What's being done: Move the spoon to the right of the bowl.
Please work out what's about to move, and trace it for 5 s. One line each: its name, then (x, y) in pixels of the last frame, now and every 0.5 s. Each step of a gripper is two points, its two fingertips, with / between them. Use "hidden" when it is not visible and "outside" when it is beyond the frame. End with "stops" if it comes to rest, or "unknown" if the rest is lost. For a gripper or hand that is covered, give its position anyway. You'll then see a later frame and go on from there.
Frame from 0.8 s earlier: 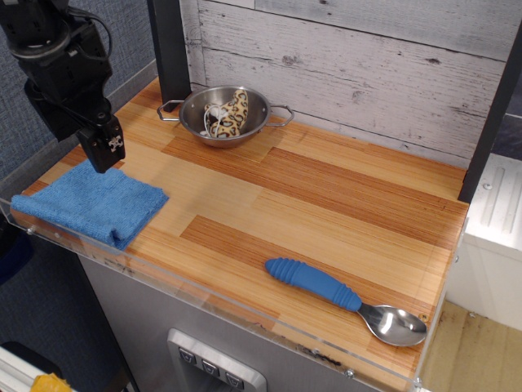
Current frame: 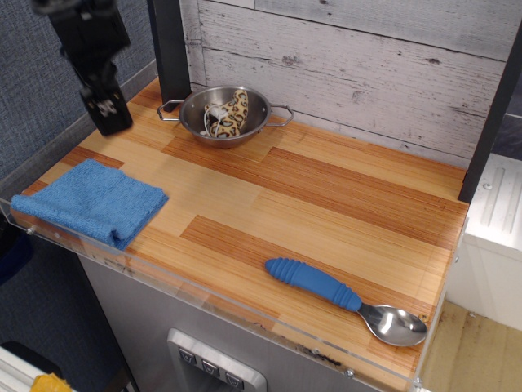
blue-handled metal spoon: (347, 300) (347, 300) (347, 300) (346, 300) (336, 299) (326, 298) (316, 297) (294, 225) (354, 176) (378, 164) (379, 167)
black robot gripper: (117, 131)/(103, 95) (145, 142)/(163, 99) (214, 185)/(245, 140) (265, 246)/(298, 198) (271, 264)/(297, 225) (277, 281)/(297, 251) (284, 299)/(297, 278) (264, 231)/(276, 209) (328, 183)/(339, 163) (356, 171)/(365, 151) (351, 180)/(365, 153)

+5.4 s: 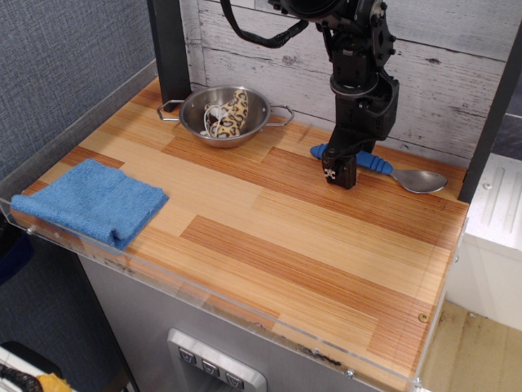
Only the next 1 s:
black robot gripper: (346, 186)/(365, 152) (351, 163)/(372, 124) (349, 117)/(372, 71)

